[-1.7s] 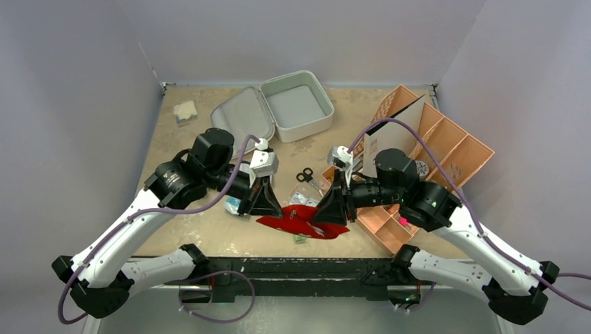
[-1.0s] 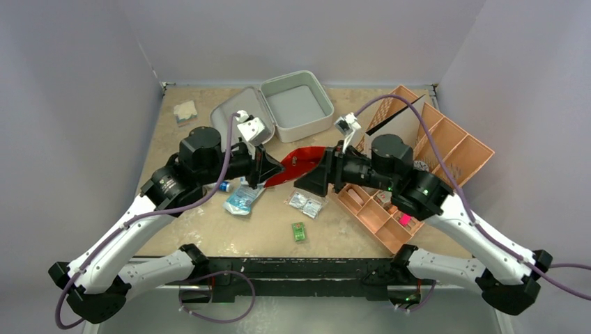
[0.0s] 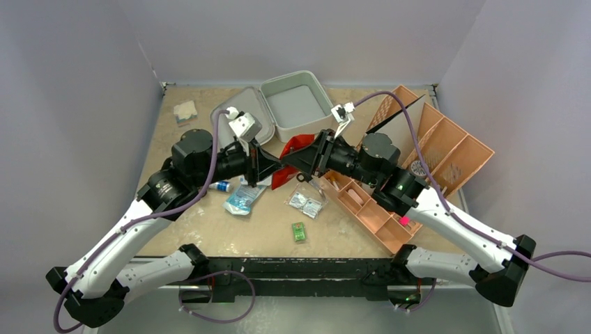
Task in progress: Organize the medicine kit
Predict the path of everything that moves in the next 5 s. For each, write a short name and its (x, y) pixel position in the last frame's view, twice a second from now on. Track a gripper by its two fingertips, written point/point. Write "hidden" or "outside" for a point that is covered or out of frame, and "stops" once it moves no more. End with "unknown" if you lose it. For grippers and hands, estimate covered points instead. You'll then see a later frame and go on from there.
red first aid pouch: (295, 161) (294, 166) (293, 172) (293, 180) (289, 188) (288, 187) (287, 182) (301, 178) (301, 172) (292, 163) (287, 167)
robot's left gripper: (285, 163)/(286, 164) (287, 167)/(288, 168) (287, 168)/(288, 169) (282, 164)/(290, 168) (289, 159)/(299, 162) (295, 165)/(296, 165) (288, 170)/(289, 170) (286, 170)/(287, 171) (277, 172)/(284, 181) (280, 164)/(289, 174) (280, 155)/(289, 166)
robot's right gripper: (283, 157)/(286, 156) (287, 157)/(288, 157) (294, 162)/(294, 162) (293, 173)/(293, 173) (287, 180)/(287, 180) (285, 181)/(285, 181) (283, 183)/(283, 183) (293, 180)/(293, 180) (292, 172)/(292, 172) (282, 157)/(282, 157) (281, 159)/(281, 159)

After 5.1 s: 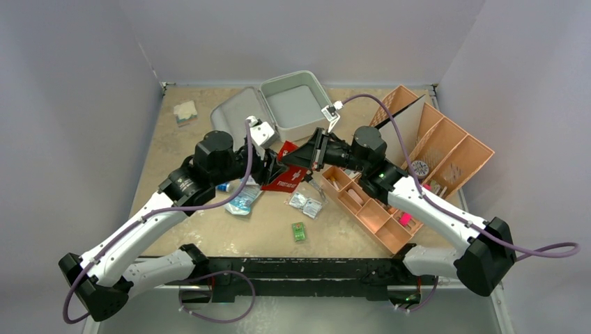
red first aid pouch: (286, 169) (280, 169) (279, 172) (277, 172) (276, 172) (276, 174) (275, 177) (275, 177) (278, 178) (285, 188) (282, 181)
robot's left gripper: (281, 156)/(288, 166) (282, 161)/(283, 162) (279, 161)/(280, 163) (279, 159)/(280, 160) (281, 157)/(282, 158) (282, 160)/(283, 161) (281, 161)/(282, 162) (279, 163)/(280, 164) (282, 163)/(283, 164) (287, 176)/(288, 177) (285, 167)/(286, 168)
robot's right gripper: (281, 159)/(281, 159) (286, 166)/(286, 166) (294, 169)/(297, 169) (294, 160)/(302, 154) (288, 161)/(298, 154) (281, 157)/(293, 149) (288, 152)/(290, 151) (287, 161)/(291, 159) (284, 167)/(290, 164) (287, 172)/(291, 168) (288, 170)/(288, 170)

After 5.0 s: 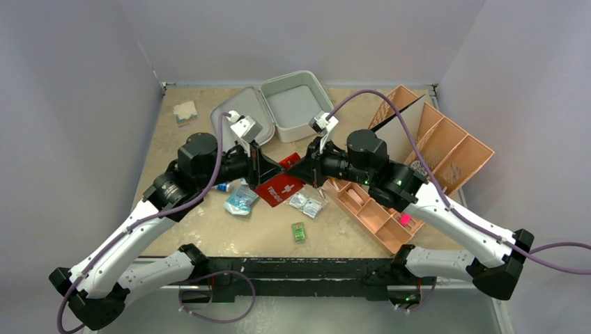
red first aid pouch: (282, 180) (281, 175) (282, 180) (276, 174) (275, 170) (271, 168) (270, 166) (274, 165) (282, 165) stops
robot's left gripper: (284, 167)/(285, 168) (284, 162)/(285, 162) (286, 165)/(287, 166) (276, 156)/(277, 157) (268, 141)/(269, 142) (260, 136)/(261, 137) (257, 132)/(258, 133) (264, 134)/(265, 135) (275, 139)/(276, 141) (273, 138)/(274, 140) (269, 135)/(271, 136)
robot's right gripper: (288, 170)/(288, 170) (287, 164)/(287, 164) (289, 167)/(289, 167) (291, 175)/(291, 174) (295, 174)/(295, 174) (294, 174)/(294, 174) (295, 181)/(295, 181) (298, 181)/(298, 181) (306, 175)/(306, 175) (319, 178)/(319, 178) (317, 177)/(317, 177)

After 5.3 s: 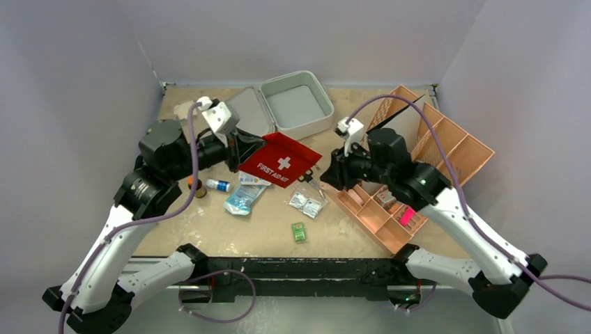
red first aid pouch: (280, 161) (281, 188) (283, 184) (284, 150) (286, 114) (286, 95) (288, 97) (297, 106) stops
robot's left gripper: (266, 139)/(267, 140) (274, 170)/(274, 171) (274, 171)/(275, 174) (253, 144)/(266, 158) (245, 162)/(262, 177) (241, 163)/(260, 178) (237, 161)/(256, 175) (235, 161)/(255, 174) (247, 145)/(267, 152) (275, 107)/(289, 108) (270, 119)/(283, 120)
robot's right gripper: (321, 176)/(326, 172) (312, 193)/(324, 171) (305, 184)/(305, 184) (304, 148)/(304, 148) (293, 107)/(293, 107) (300, 91)/(300, 91) (286, 93)/(298, 94) (291, 79)/(306, 79) (302, 92)/(325, 87) (334, 143)/(359, 133) (334, 152)/(358, 143)

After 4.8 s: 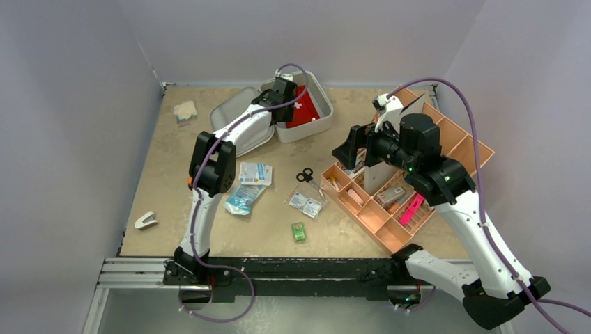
red first aid pouch: (297, 106) (287, 115) stops
grey hinged case: (272, 113) (258, 115) stops
robot's left gripper: (277, 116)/(286, 116) (263, 128)/(275, 130) (271, 121)/(283, 123) (280, 119)/(290, 122) (283, 119)/(294, 121) (272, 105)/(285, 108) (229, 144)/(248, 143) (194, 167)/(214, 162) (184, 179)/(200, 173) (187, 179)/(199, 174) (189, 181)/(196, 178)
robot's right gripper: (334, 150)/(358, 141) (334, 153)/(358, 143) (334, 153)/(357, 144) (331, 153)/(354, 145) (331, 154)/(355, 146) (332, 154)/(356, 147) (333, 161)/(357, 155) stops

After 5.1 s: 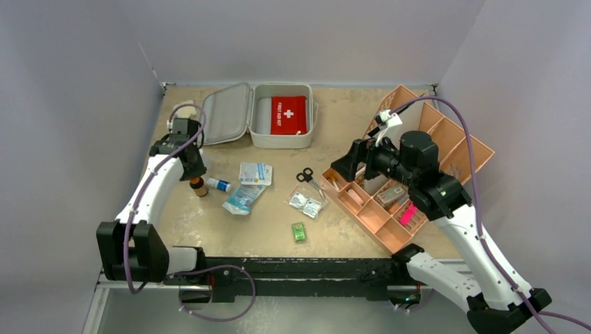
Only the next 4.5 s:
brown bottle with orange cap: (199, 186) (221, 156) (263, 152) (269, 154) (274, 145) (274, 131) (272, 118) (268, 112) (264, 111) (261, 110)
robot's left gripper: (190, 177)/(198, 174) (210, 145)/(217, 145) (251, 138)/(256, 138) (261, 140)/(264, 141) (266, 128)/(272, 127) (270, 121)/(272, 120) (270, 104)/(274, 103) (264, 98)/(270, 98) stops
robot's right gripper: (333, 163)/(355, 155) (328, 159)/(348, 151) (305, 147)/(319, 136) (272, 166)/(281, 147) (269, 151)/(274, 146) (264, 137)/(271, 135) (275, 148)/(296, 136) (292, 154)/(315, 142) (295, 146)/(319, 136) (298, 145)/(322, 134)

